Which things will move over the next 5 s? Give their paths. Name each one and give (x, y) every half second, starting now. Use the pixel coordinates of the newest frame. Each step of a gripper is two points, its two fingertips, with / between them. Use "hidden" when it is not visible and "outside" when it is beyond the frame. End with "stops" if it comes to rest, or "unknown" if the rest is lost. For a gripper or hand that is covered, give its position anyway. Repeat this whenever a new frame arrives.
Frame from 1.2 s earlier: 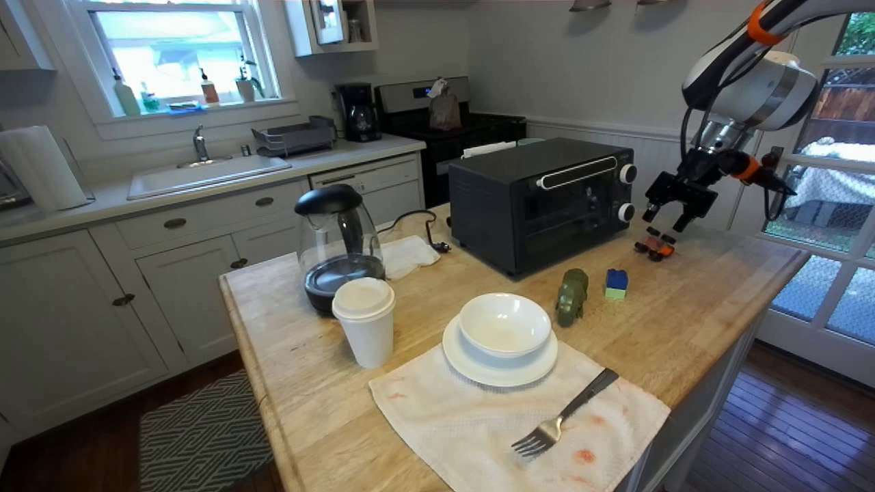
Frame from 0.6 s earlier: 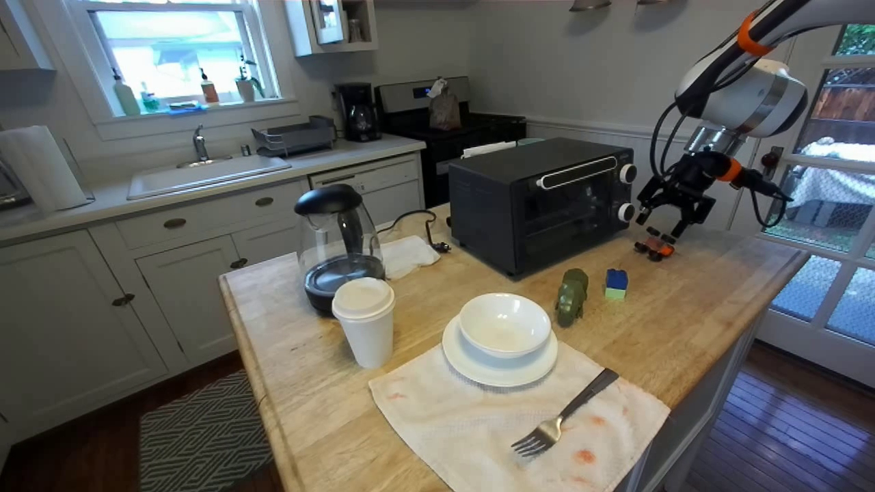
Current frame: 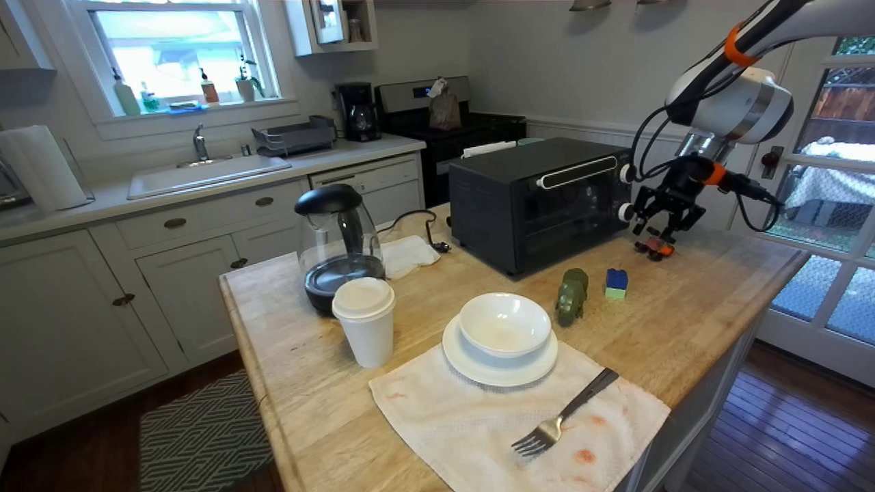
toy monster truck: (655, 247) (657, 246) (664, 247) (665, 244) (666, 241) (667, 242) (676, 230) (681, 227) (676, 229) hidden hidden
gripper: (662, 245)/(638, 237) (651, 244)/(645, 243) (653, 244)/(652, 243) (662, 238)/(661, 237) (654, 230)/(654, 230) (651, 227)/(650, 228) (661, 213)/(660, 213) (666, 209)/(665, 210) (659, 212)/(658, 213) (654, 218)/(654, 218) (651, 219)/(650, 219)

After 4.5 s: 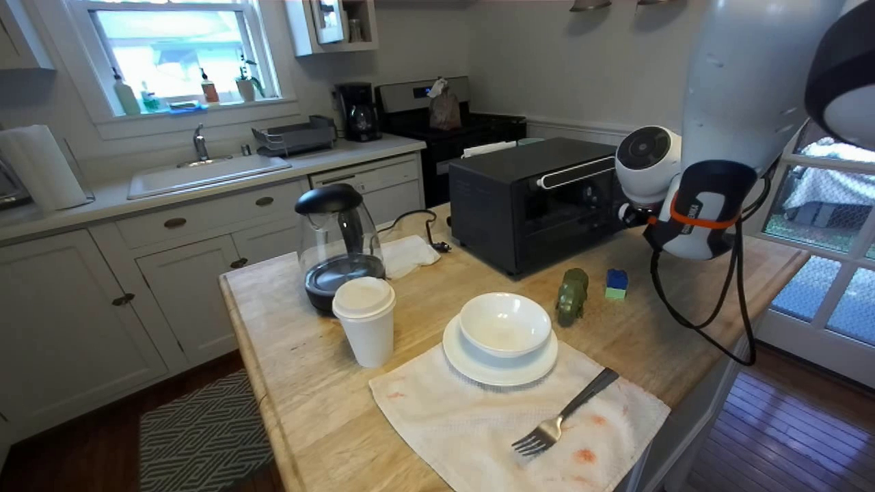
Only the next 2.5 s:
gripper: (654, 218)/(653, 219) (651, 219)/(650, 219) (652, 215)/(637, 226) (653, 208)/(620, 231) (668, 194)/(636, 221) (693, 179)/(663, 205)

